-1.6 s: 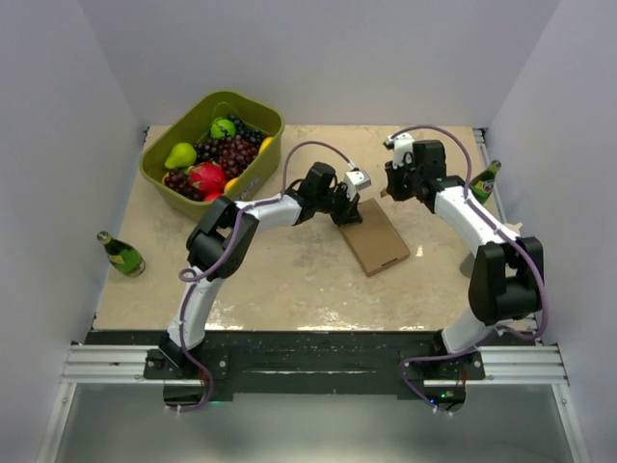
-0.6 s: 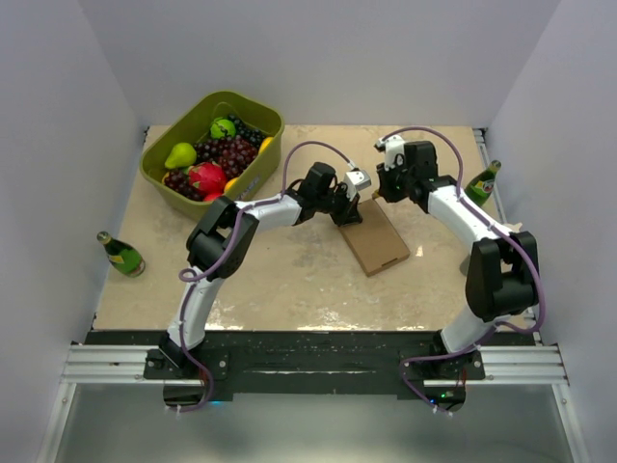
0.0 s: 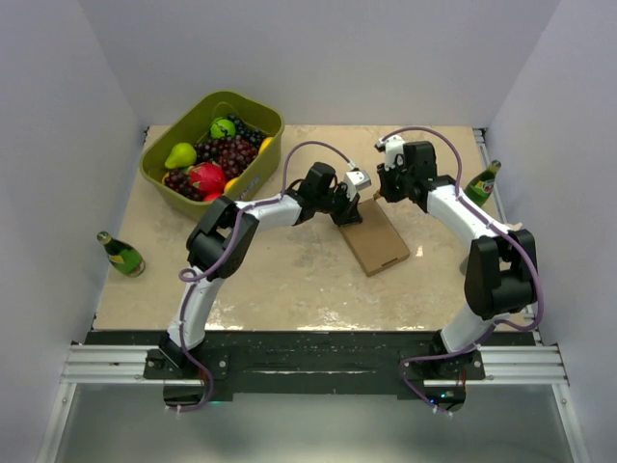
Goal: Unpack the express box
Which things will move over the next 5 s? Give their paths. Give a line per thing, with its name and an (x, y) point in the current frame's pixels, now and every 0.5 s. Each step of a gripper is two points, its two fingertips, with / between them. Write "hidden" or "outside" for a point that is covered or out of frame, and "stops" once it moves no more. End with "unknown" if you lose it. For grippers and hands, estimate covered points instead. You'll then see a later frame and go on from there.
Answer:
brown cardboard box: (373, 236) (373, 236) (373, 236) (373, 236) (373, 236) (373, 236) (373, 236) (373, 236) (374, 236) (366, 230) (353, 228)
yellow utility knife: (387, 188) (387, 188) (387, 187) (387, 188) (387, 188) (387, 187) (388, 187) (388, 189) (392, 197) (386, 194) (369, 181)
robot's left gripper: (361, 220)/(361, 220) (361, 221)/(361, 221) (361, 221)/(361, 221) (361, 220)/(361, 220) (361, 221)/(361, 221) (361, 221)/(361, 221) (361, 221)/(361, 221) (361, 220)/(361, 220) (361, 219)/(361, 219) (361, 213)/(361, 213) (330, 217)/(330, 217)
robot's right gripper: (382, 192)/(386, 190) (382, 192)/(386, 190) (382, 188)/(385, 187) (383, 189)/(386, 187) (382, 192)/(385, 190) (383, 188)/(387, 186) (383, 188)/(387, 187) (382, 192)/(385, 191) (386, 205)/(390, 204) (389, 206)/(393, 204) (354, 191)/(357, 189)

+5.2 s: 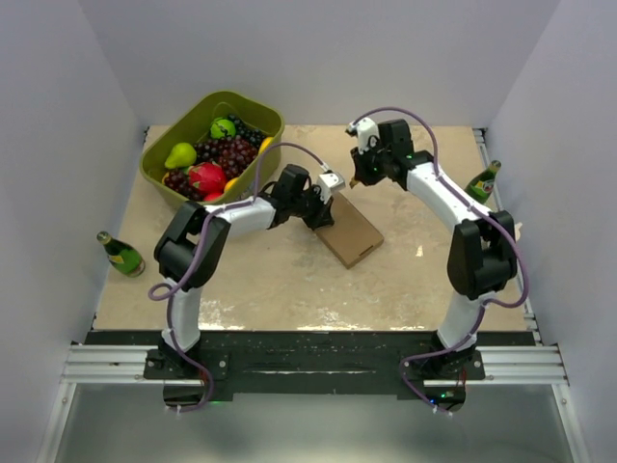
yellow utility knife: (362, 176) (359, 175) (359, 173) (359, 178) (363, 182) (362, 173) (360, 178) (360, 180) (368, 191) (369, 192) (362, 184)
robot's right gripper: (357, 177)/(360, 175) (352, 179)/(354, 176) (351, 173)/(354, 171) (353, 180)/(356, 178) (356, 183)/(360, 181) (356, 173)/(360, 171) (353, 181)/(356, 179) (353, 181)/(356, 179) (361, 199)/(364, 197) (362, 191)/(365, 189) (354, 185)/(357, 182)

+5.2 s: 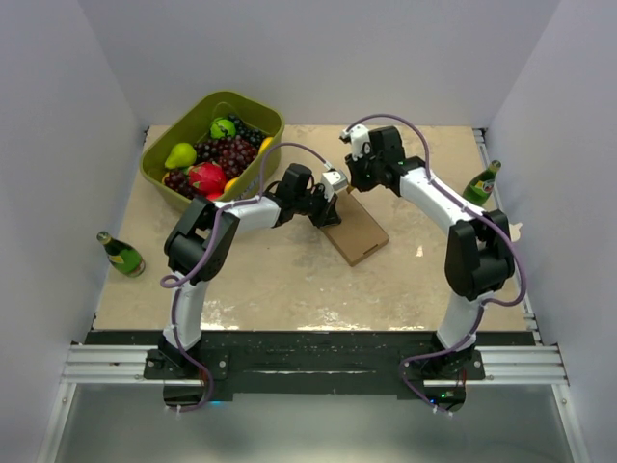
yellow utility knife: (360, 180) (360, 178) (359, 179) (359, 179) (360, 177) (359, 178) (359, 178) (364, 187) (369, 197) (372, 206) (376, 214)
robot's right gripper: (353, 183)/(356, 181) (353, 179)/(356, 177) (353, 181)/(356, 179) (353, 181)/(356, 179) (353, 179)/(356, 177) (353, 179)/(356, 177) (353, 180)/(356, 178) (355, 185)/(358, 183) (367, 204)/(370, 202) (371, 211)/(374, 209) (375, 222)/(378, 220)

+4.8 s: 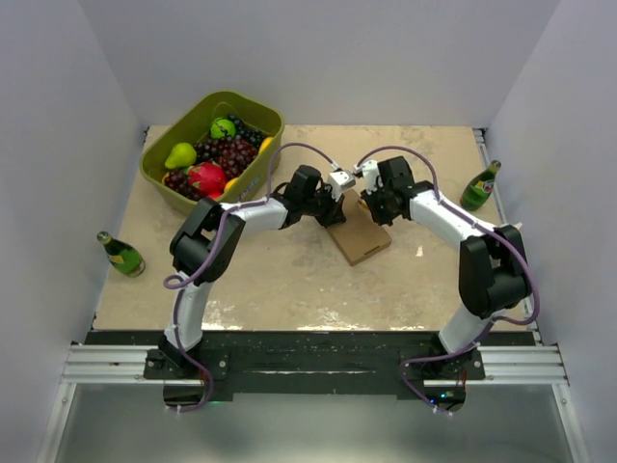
yellow utility knife: (374, 211) (379, 221) (395, 201) (367, 195) (353, 212) (351, 212) (348, 207) (342, 189) stops
robot's left gripper: (344, 219)/(344, 219) (344, 219)/(344, 219) (340, 220)/(340, 220) (329, 185)/(336, 201) (333, 185)/(340, 204) (343, 205)/(344, 211) (345, 215)/(345, 216) (332, 191)/(332, 191) (338, 193)/(338, 193) stops
robot's right gripper: (374, 219)/(377, 217) (378, 228)/(381, 226) (396, 211)/(399, 209) (375, 206)/(378, 203) (351, 219)/(352, 215) (352, 218)/(353, 215) (353, 220)/(358, 210) (362, 191)/(367, 183) (350, 186)/(351, 183) (345, 192)/(346, 189) (343, 196)/(343, 193)

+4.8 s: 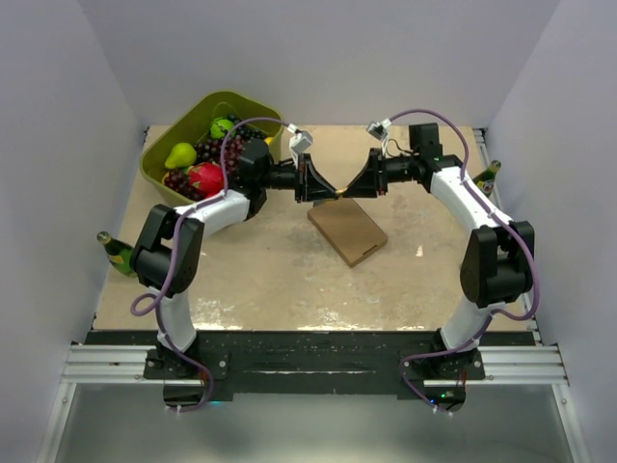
yellow utility knife: (340, 192) (349, 192) (375, 178) (369, 177) (361, 177) stops
robot's left gripper: (339, 194)/(339, 195) (338, 195)/(339, 196) (312, 177)/(329, 189) (335, 210)/(335, 210) (332, 215)/(332, 215) stops
robot's right gripper: (343, 195)/(343, 192) (344, 195)/(344, 194) (373, 180)/(376, 178) (367, 178)/(370, 177) (360, 178)/(363, 177) (354, 184)/(356, 183) stops

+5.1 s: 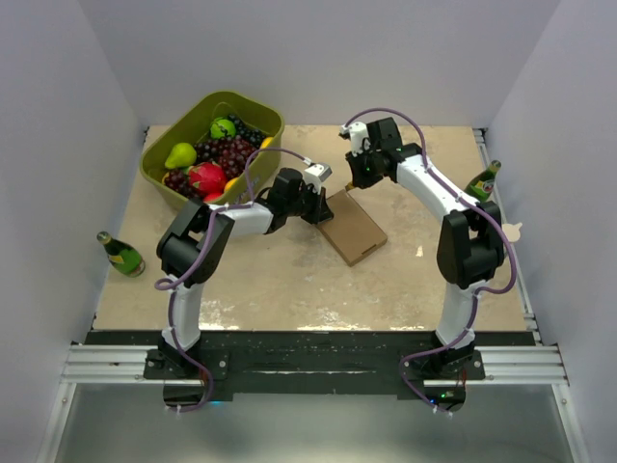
yellow utility knife: (359, 180) (363, 187) (368, 193) (369, 196) (362, 189) (350, 187) (349, 187) (353, 188) (361, 193) (369, 202) (376, 211)
robot's left gripper: (332, 214)/(332, 214) (332, 214)/(332, 214) (332, 213)/(332, 213) (328, 208)/(334, 212) (311, 195)/(321, 201) (311, 209)/(323, 211) (315, 206)/(315, 206) (316, 205)/(317, 205) stops
robot's right gripper: (356, 183)/(358, 181) (360, 189)/(362, 187) (366, 197)/(368, 195) (367, 200)/(370, 198) (360, 190)/(362, 188) (346, 190)/(348, 188) (346, 192)/(348, 190) (352, 193)/(354, 191) (362, 199)/(364, 197) (370, 210)/(372, 208) (381, 222)/(383, 220)

